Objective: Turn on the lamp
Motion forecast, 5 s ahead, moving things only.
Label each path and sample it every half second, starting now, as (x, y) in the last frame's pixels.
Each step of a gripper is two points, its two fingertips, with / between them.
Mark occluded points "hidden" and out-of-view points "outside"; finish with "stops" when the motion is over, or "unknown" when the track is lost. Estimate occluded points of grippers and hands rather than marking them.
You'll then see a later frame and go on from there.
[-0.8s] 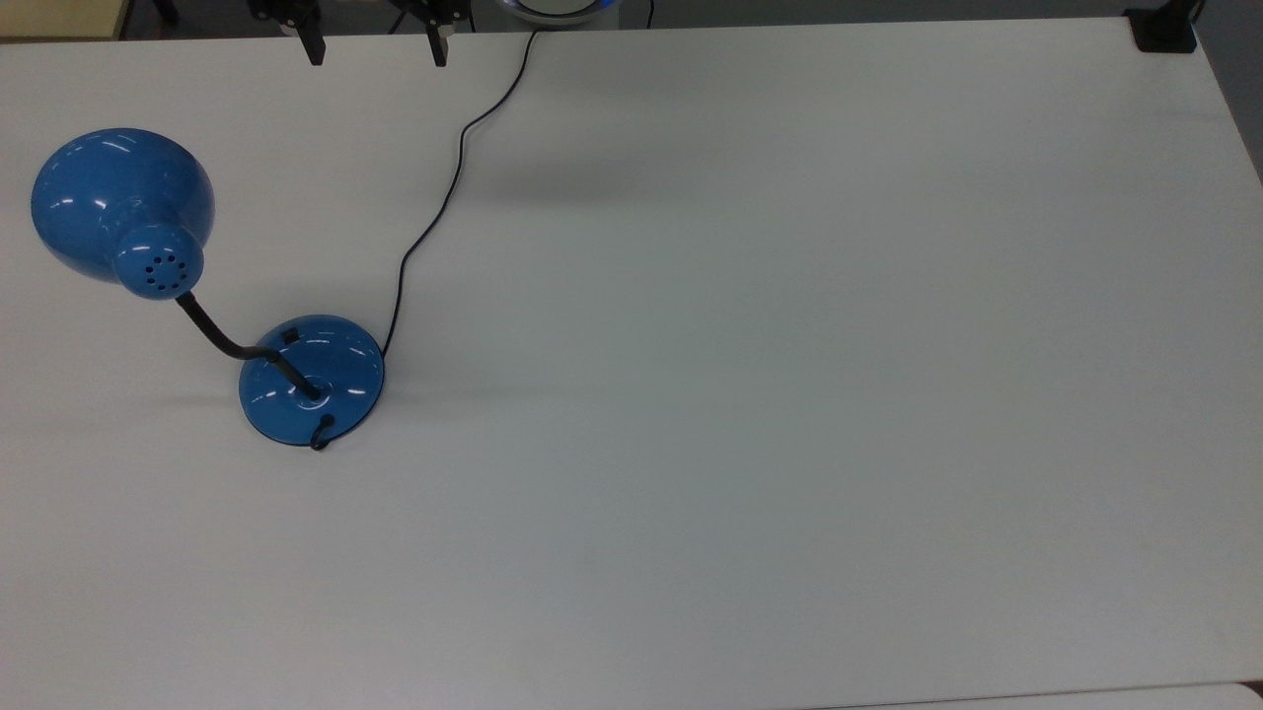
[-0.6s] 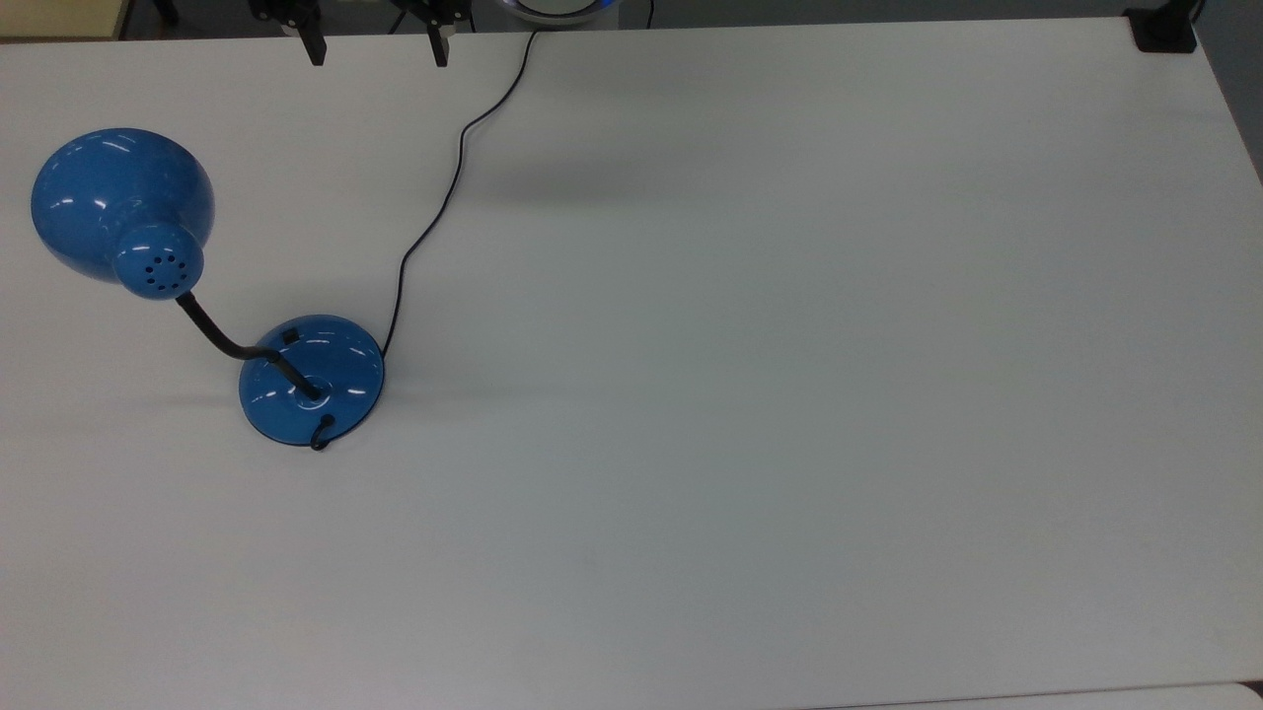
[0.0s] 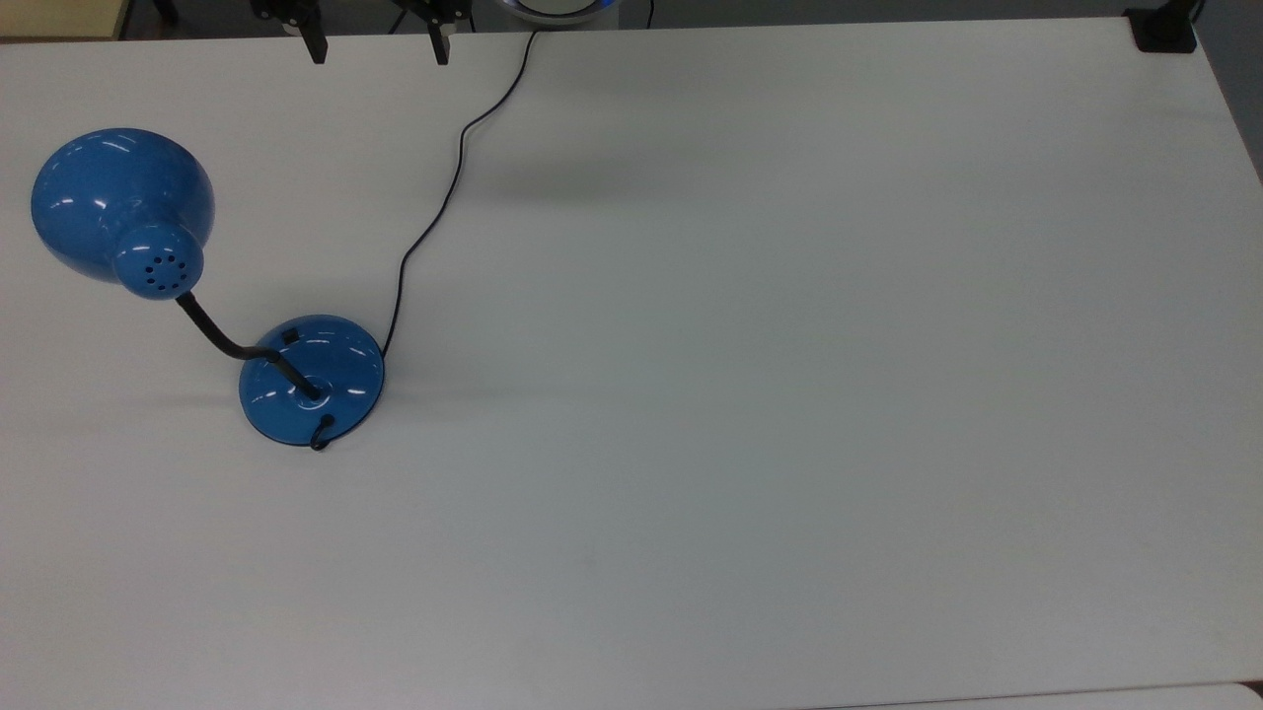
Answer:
gripper: (324, 60)/(435, 61) (292, 55)/(403, 38) (198, 91)/(296, 74) (257, 201)/(268, 199) (259, 294)/(259, 294) (280, 333)/(280, 333) (284, 338)/(285, 338) (284, 339)/(285, 339) (285, 340)/(286, 340) (286, 343)/(287, 343) (318, 282)/(319, 281)

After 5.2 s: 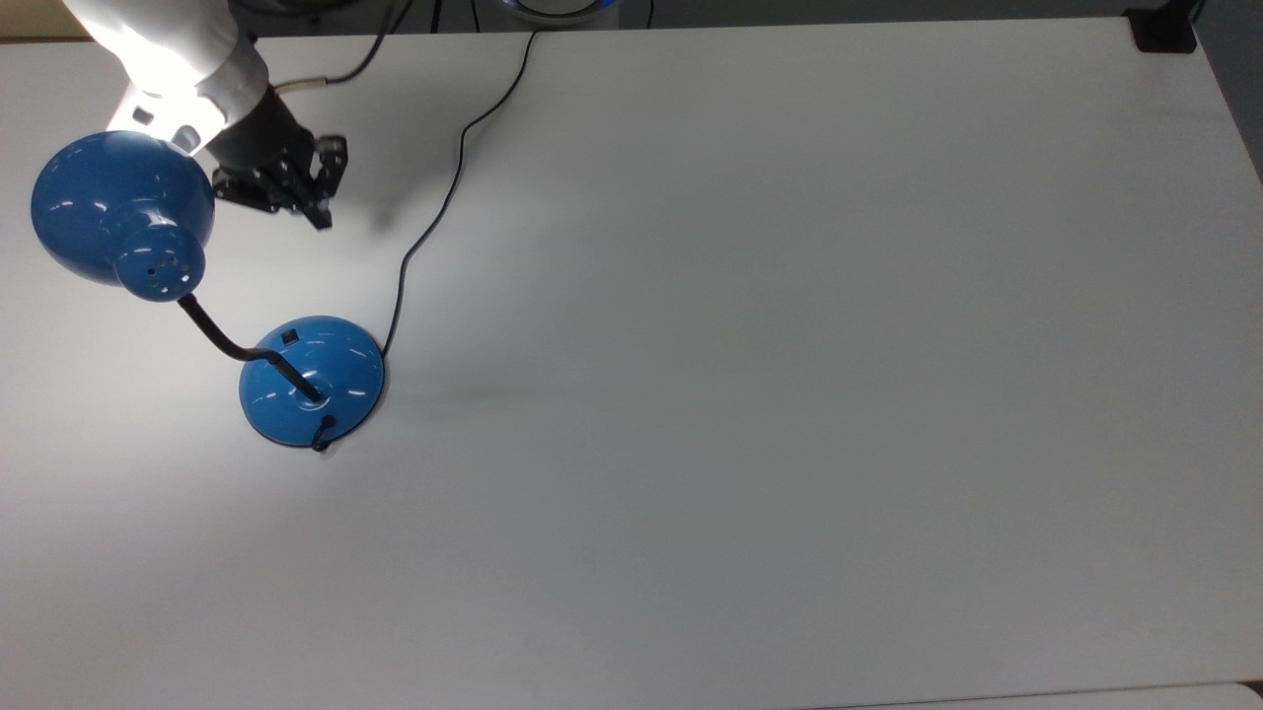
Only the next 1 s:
gripper: (326, 231)/(328, 230) (314, 84)/(356, 72) (331, 58)/(429, 52)

